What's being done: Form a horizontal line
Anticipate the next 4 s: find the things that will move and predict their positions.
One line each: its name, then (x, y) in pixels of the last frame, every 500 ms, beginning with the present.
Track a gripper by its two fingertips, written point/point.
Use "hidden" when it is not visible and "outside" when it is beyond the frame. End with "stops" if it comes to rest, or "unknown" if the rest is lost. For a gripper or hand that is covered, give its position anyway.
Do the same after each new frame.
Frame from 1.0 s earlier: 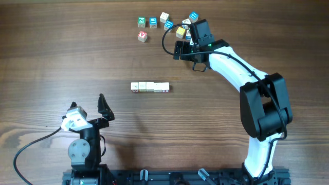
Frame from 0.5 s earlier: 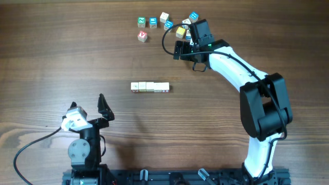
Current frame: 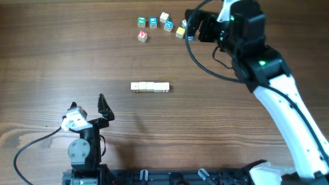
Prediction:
robot's right gripper: (187, 13)/(214, 15) (187, 29)/(212, 32) (228, 70)/(253, 66) (241, 92)/(265, 87) (231, 95)/(253, 94) (234, 94)/(255, 94) (231, 97)/(259, 92) stops

